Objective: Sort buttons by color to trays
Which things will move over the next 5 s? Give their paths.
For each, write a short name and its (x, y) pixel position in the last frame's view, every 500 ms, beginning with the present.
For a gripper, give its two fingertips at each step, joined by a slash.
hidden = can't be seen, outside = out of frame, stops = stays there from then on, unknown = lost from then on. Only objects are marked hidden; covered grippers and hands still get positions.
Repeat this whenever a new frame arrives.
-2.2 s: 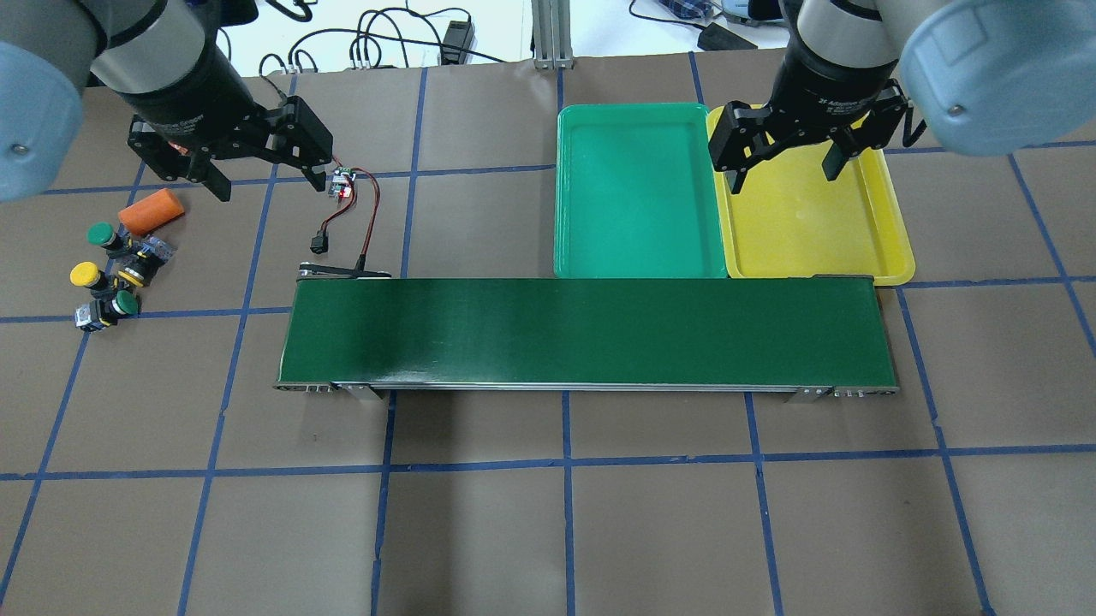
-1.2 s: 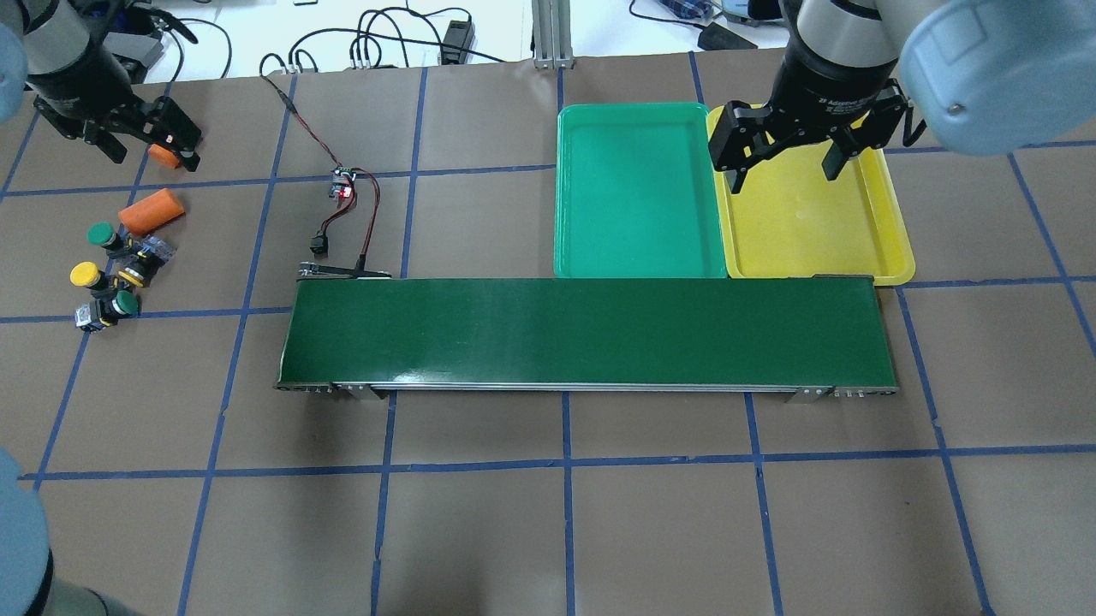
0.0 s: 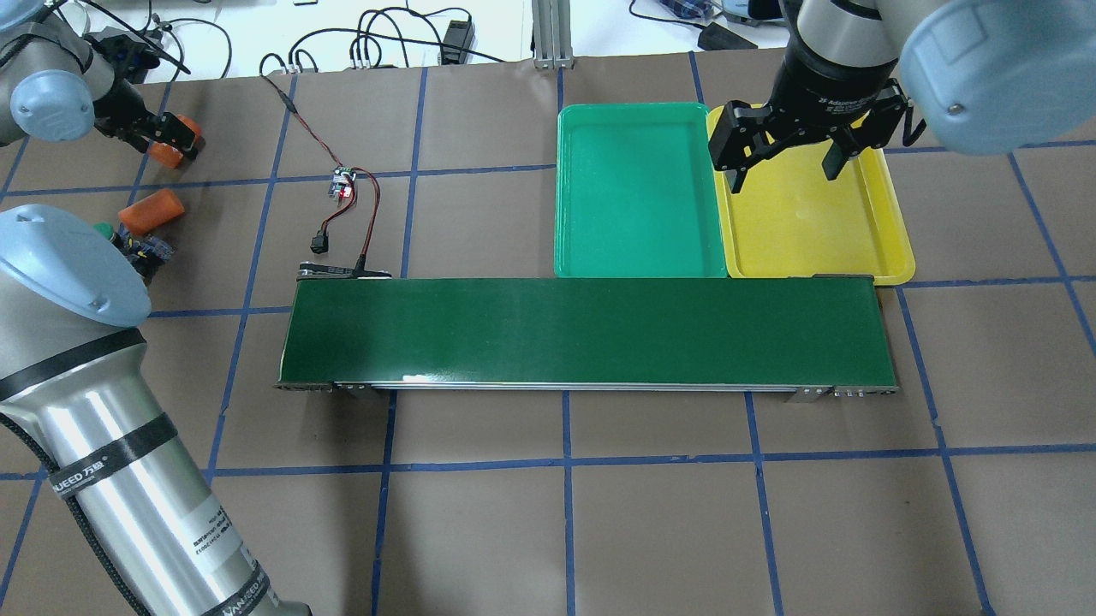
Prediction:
orange cylinder labeled 4680: (175, 142) (178, 142) (190, 140) (224, 136) (267, 153) (308, 238) (338, 281) (366, 317) (382, 334) (393, 338) (404, 330)
robot's left gripper: (145, 148)/(191, 155) (160, 149)/(197, 154) (179, 147)/(201, 152) (214, 140)/(226, 152) (256, 153)/(264, 170) (291, 240)/(301, 261) (327, 294)/(336, 320) (350, 308)/(360, 336) (322, 267)/(342, 309) (171, 177)/(211, 202) (132, 183)/(178, 194)

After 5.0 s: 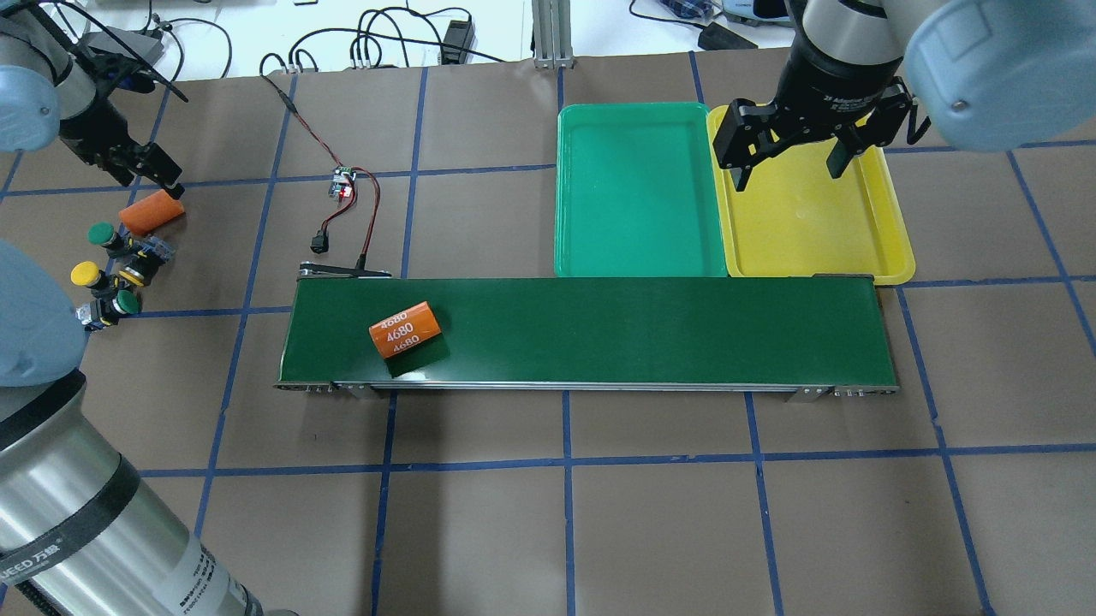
orange cylinder labeled 4680: (404, 330) (417, 329) (428, 329) (441, 329) (455, 328) (469, 327) (479, 327) (493, 327) (507, 327) (520, 327) (534, 327)
plain orange cylinder: (151, 212) (151, 212) (151, 213) (153, 215) (166, 206) (191, 191) (232, 211) (287, 260) (342, 308) (355, 315) (378, 320)
robot's left gripper: (132, 183)/(178, 194) (137, 199)/(182, 208) (133, 205)/(178, 215) (142, 220)/(170, 227) (148, 219)/(171, 225) (180, 197)/(204, 203) (242, 235)/(270, 240) (307, 280)/(339, 283) (335, 312)/(364, 322) (347, 314)/(366, 335) (365, 308)/(383, 336)
robot's right gripper: (741, 184)/(828, 173) (739, 189)/(825, 178) (735, 221)/(819, 210) (719, 277)/(792, 267) (723, 325)/(790, 315) (762, 319)/(821, 294) (865, 308)/(908, 272) (942, 319)/(969, 278) (957, 296)/(974, 247) (919, 281)/(927, 222) (835, 329)/(829, 266)

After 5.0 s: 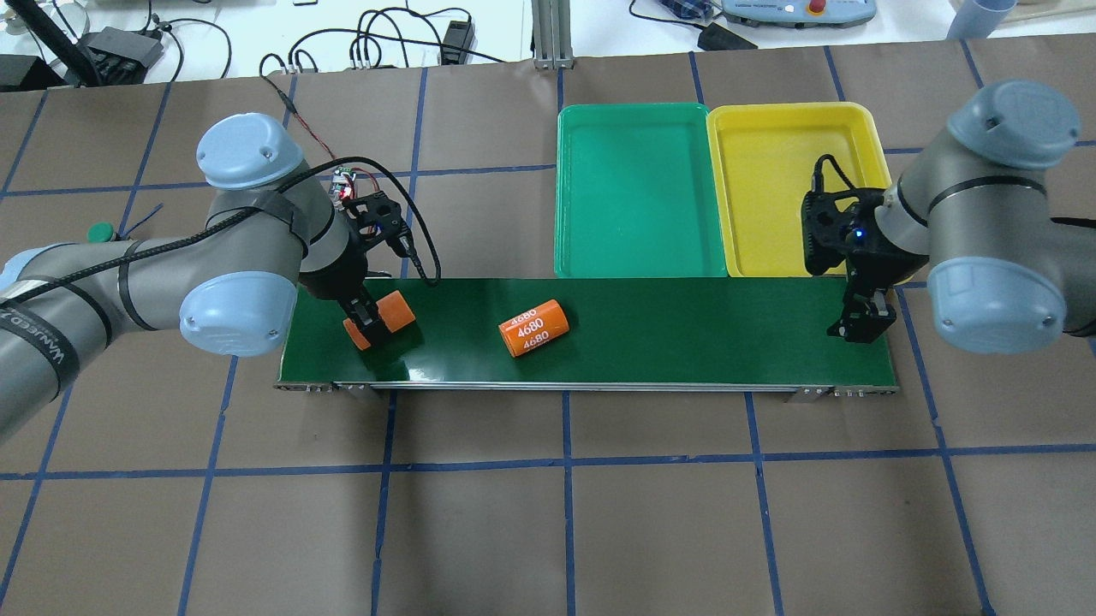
orange cylinder labeled 4680: (534, 327) (547, 327) (559, 327) (571, 327) (583, 327) (595, 327) (607, 327) (621, 327) (634, 327) (647, 327) (659, 327)
plain orange cylinder: (378, 320) (394, 323) (407, 325) (419, 326) (431, 327) (444, 327) (456, 327) (469, 326) (482, 325) (494, 325) (507, 325)
yellow push button: hidden hidden hidden hidden (149, 267) (149, 267) (151, 267) (155, 267) (159, 267) (181, 273) (214, 284)
robot's left gripper: (365, 308)/(383, 336) (304, 255)/(340, 299) (188, 228)/(235, 254) (161, 241)/(208, 258) (140, 228)/(181, 254) (152, 237)/(184, 267) (147, 250)/(179, 278) (153, 257)/(176, 277) (168, 264)/(179, 274) (193, 262)/(204, 273) (225, 278)/(235, 291)
robot's right gripper: (835, 329)/(829, 266) (797, 354)/(781, 292) (790, 358)/(772, 297) (784, 347)/(768, 287) stops

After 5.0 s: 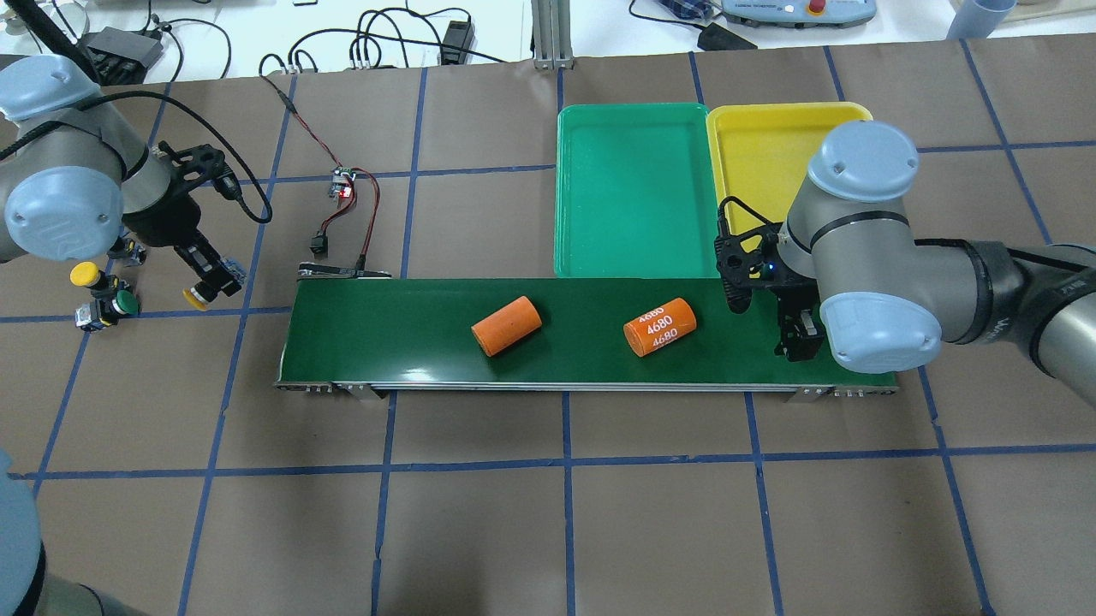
orange cylinder labeled 4680: (659, 327) (672, 327) (683, 327) (696, 327) (707, 327) (719, 327) (729, 327) (740, 327) (756, 327) (769, 327) (781, 325)
plain orange cylinder: (507, 325) (518, 325) (529, 325) (541, 325) (552, 325) (563, 325) (573, 325) (584, 325) (598, 325) (612, 325) (625, 325)
yellow push button: (214, 284) (255, 295) (305, 307) (339, 313) (348, 320) (357, 325) (365, 325) (375, 322) (393, 329) (405, 329) (418, 329)
robot's left gripper: (225, 278)/(235, 291) (265, 288)/(275, 303) (315, 300)/(322, 318) (350, 307)/(355, 326) (363, 313)/(367, 332) (368, 318)/(373, 338) (350, 290)/(365, 330) (295, 258)/(314, 293) (241, 231)/(262, 262) (192, 248)/(217, 274) (139, 236)/(174, 265)

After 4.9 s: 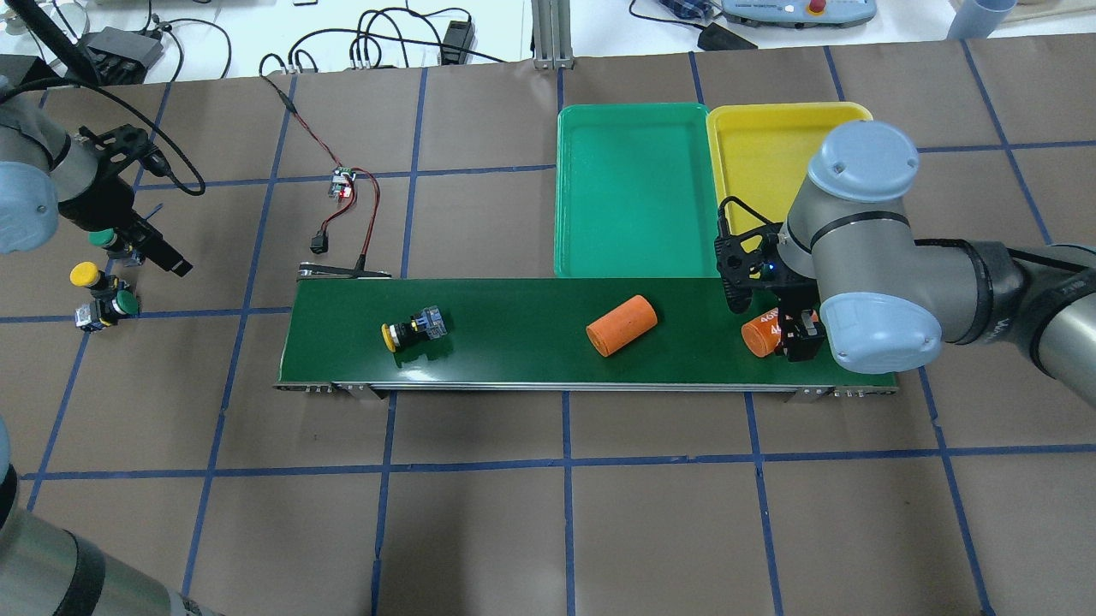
orange cylinder labeled 4680: (779, 327) (786, 322) (793, 317) (804, 313) (824, 313) (843, 312) hidden hidden hidden hidden hidden
plain orange cylinder: (622, 325) (634, 325) (647, 325) (659, 325) (671, 325) (686, 325) (699, 325) (712, 325) (722, 326) (735, 326) (750, 325)
yellow push button: (414, 329) (426, 329) (438, 329) (450, 329) (462, 329) (476, 329) (489, 329) (501, 329) (511, 329) (523, 329) (539, 329)
green push button: (115, 243) (115, 243) (115, 243) (115, 243) (115, 243) (121, 231) (198, 243) (287, 260) (331, 290) (346, 308) (346, 312)
robot's left gripper: (158, 243)/(189, 270) (100, 210)/(140, 238) (80, 229)/(127, 244) (93, 248)/(141, 256) (100, 243)/(137, 247) (115, 232)/(137, 234) (170, 220)/(191, 224) (281, 257)/(304, 260) (337, 300)/(363, 302) stops

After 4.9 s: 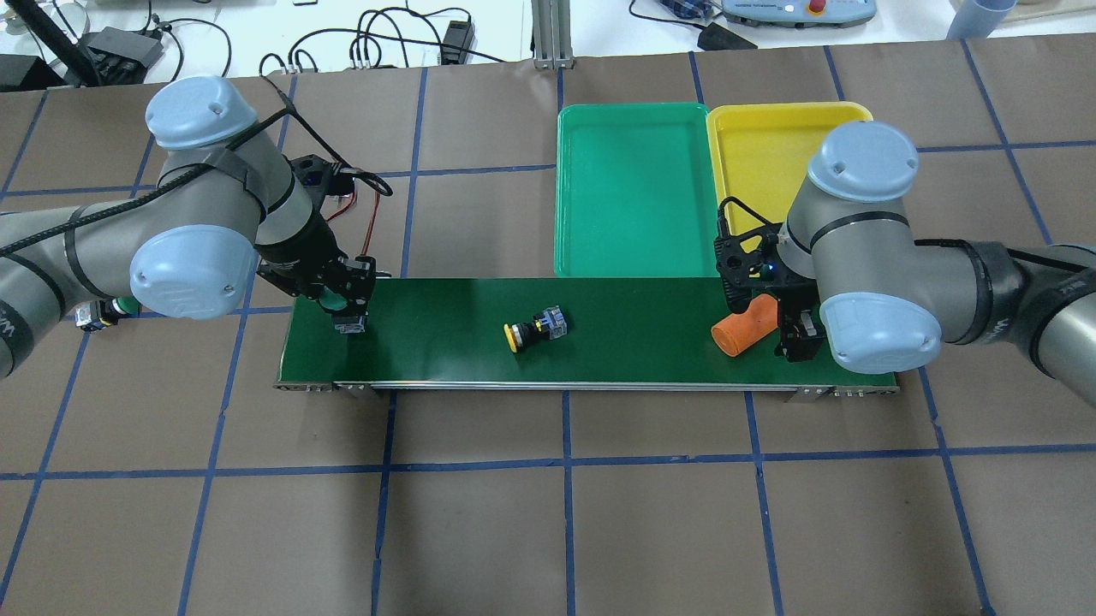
plain orange cylinder: (747, 325) (759, 325) (772, 325) (782, 324) (790, 322) (799, 319) (811, 317) (829, 317) (840, 317) (848, 317) hidden
yellow push button: (536, 329) (548, 329) (560, 329) (571, 329) (583, 329) (595, 329) (607, 329) (618, 329) (631, 329) (643, 329) (649, 329)
green push button: (342, 311) (356, 314) (369, 316) (408, 319) (444, 322) (455, 322) (466, 322) (478, 322) (489, 322) (501, 322) (508, 322)
robot's left gripper: (334, 307)/(363, 309) (344, 311)/(374, 313) (351, 312)/(415, 312) (385, 315)/(448, 309) (419, 310)/(480, 294) (276, 280)/(337, 263) (124, 249)/(190, 238) (45, 237)/(108, 234) (48, 258)/(106, 253) (62, 271)/(118, 266) (80, 277)/(117, 273)

